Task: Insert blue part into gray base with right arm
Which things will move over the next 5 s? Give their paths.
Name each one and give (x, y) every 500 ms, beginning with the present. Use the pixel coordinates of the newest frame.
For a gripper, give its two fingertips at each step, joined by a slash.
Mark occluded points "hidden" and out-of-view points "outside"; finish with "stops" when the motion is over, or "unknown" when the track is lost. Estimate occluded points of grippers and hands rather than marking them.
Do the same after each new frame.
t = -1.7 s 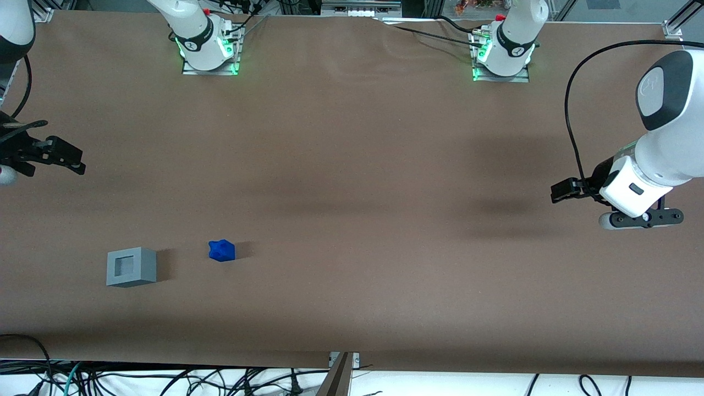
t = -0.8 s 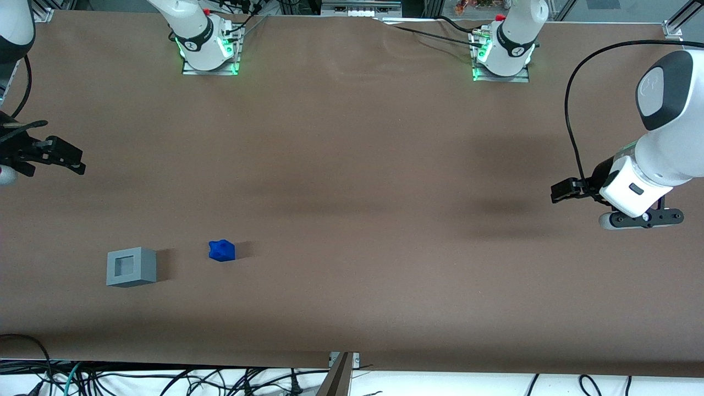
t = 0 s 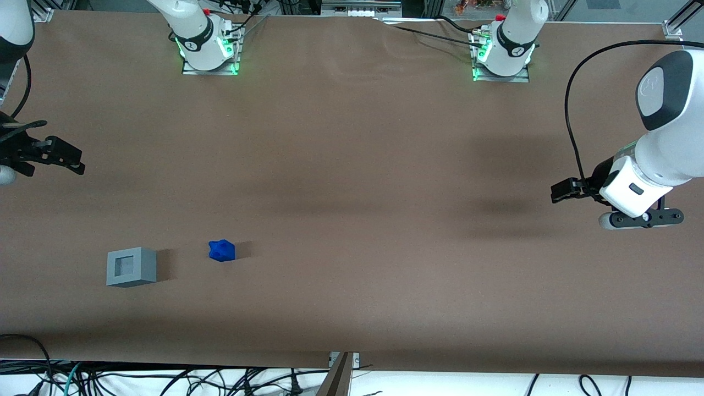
blue part: (222, 251) (222, 251) (222, 251) (222, 251) (222, 251) (222, 251) (222, 251) (221, 251) (199, 253) (150, 255) (116, 258)
gripper: (34, 173)/(80, 171) (34, 173)/(80, 171) (48, 180)/(92, 177) (115, 230)/(153, 225) (188, 255)/(221, 248) (195, 254)/(227, 250) (200, 253)/(231, 248) (206, 252)/(227, 250) (205, 256)/(222, 255) (135, 255)/(154, 252) (100, 259)/(119, 254)

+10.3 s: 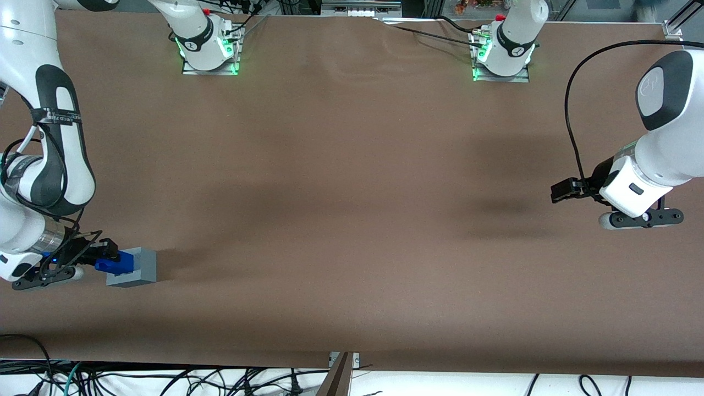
gripper: (101, 263)/(119, 259) (99, 263)/(117, 259) (95, 261)/(112, 257) (100, 260)/(117, 256) (98, 260)/(115, 256) (97, 262)/(115, 258) (97, 265)/(115, 261) (107, 265)/(124, 261) (100, 266)/(127, 261) (68, 258)/(105, 248) (49, 220)/(91, 206)

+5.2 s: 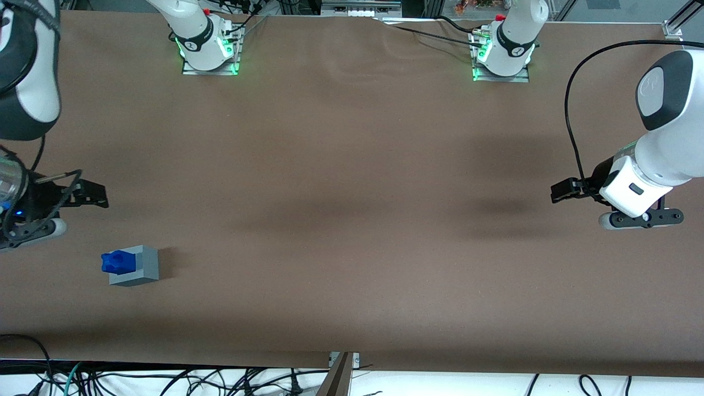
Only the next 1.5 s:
gripper: (63, 215)/(107, 203) (33, 191)/(83, 183) (44, 168)/(91, 163) (45, 168)/(91, 163)

